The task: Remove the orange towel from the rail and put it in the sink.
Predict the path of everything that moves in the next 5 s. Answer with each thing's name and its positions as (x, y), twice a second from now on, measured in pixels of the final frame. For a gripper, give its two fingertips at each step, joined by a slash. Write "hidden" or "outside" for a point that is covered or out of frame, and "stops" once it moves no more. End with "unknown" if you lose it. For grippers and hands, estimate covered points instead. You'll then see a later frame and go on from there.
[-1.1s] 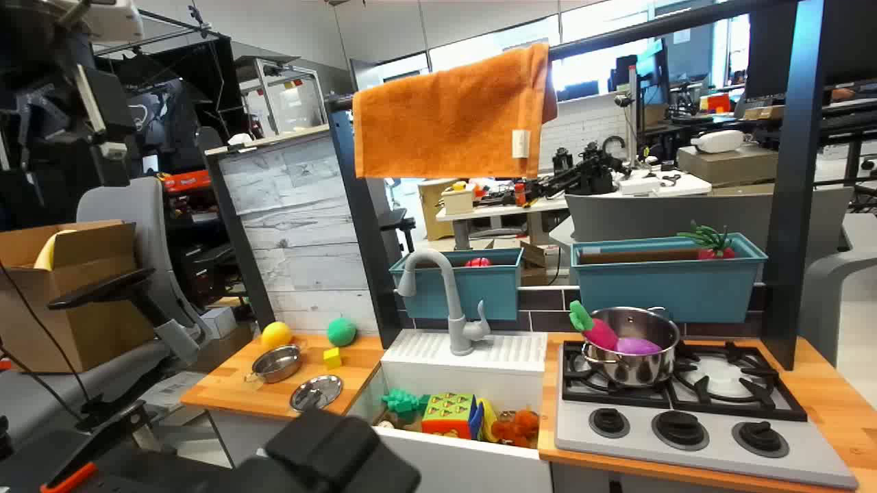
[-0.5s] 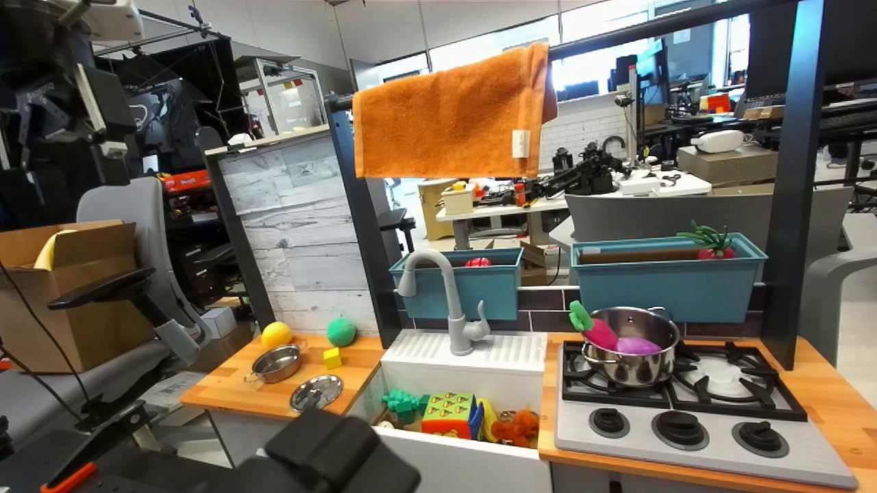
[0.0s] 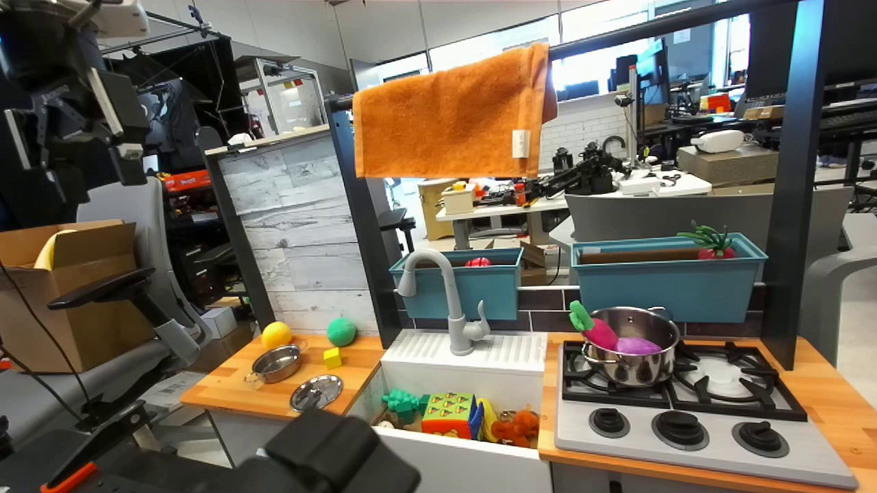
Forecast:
orange towel: (454, 118) (454, 118) (454, 118) (456, 118) (484, 117) stops
gripper: (138, 183)/(85, 201) (217, 167)/(176, 167) (290, 123)/(260, 107) (356, 107)/(336, 82) (391, 114)/(380, 85) (389, 118)/(380, 88) (383, 116)/(382, 81) (396, 113)/(400, 74) (404, 110)/(408, 87) (405, 99)/(407, 87) (404, 98)/(405, 87)

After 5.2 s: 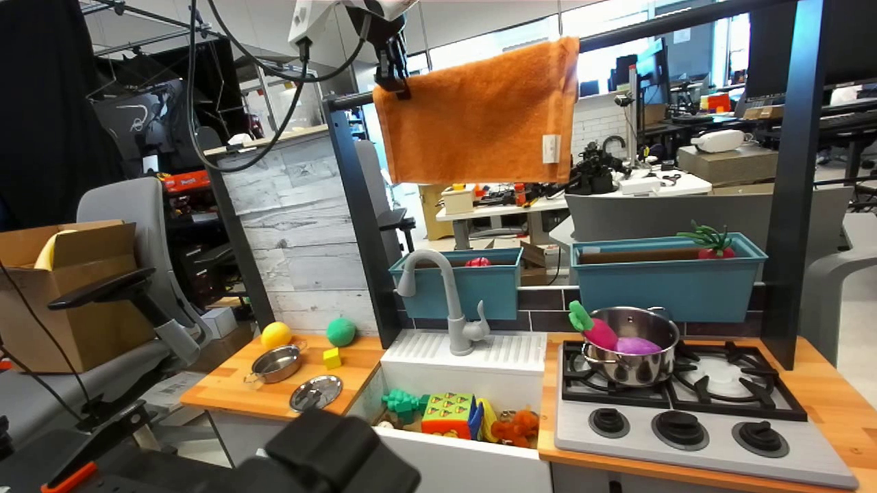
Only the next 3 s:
orange towel: (480, 119) (464, 128) (429, 166) (382, 263) (398, 308) (412, 344) (431, 405)
gripper: (404, 98)/(405, 87) (387, 97)/(387, 88) (371, 133)/(371, 132) (361, 201)/(361, 200) (365, 247)/(365, 247) (396, 290)/(395, 290) (414, 292)/(403, 294)

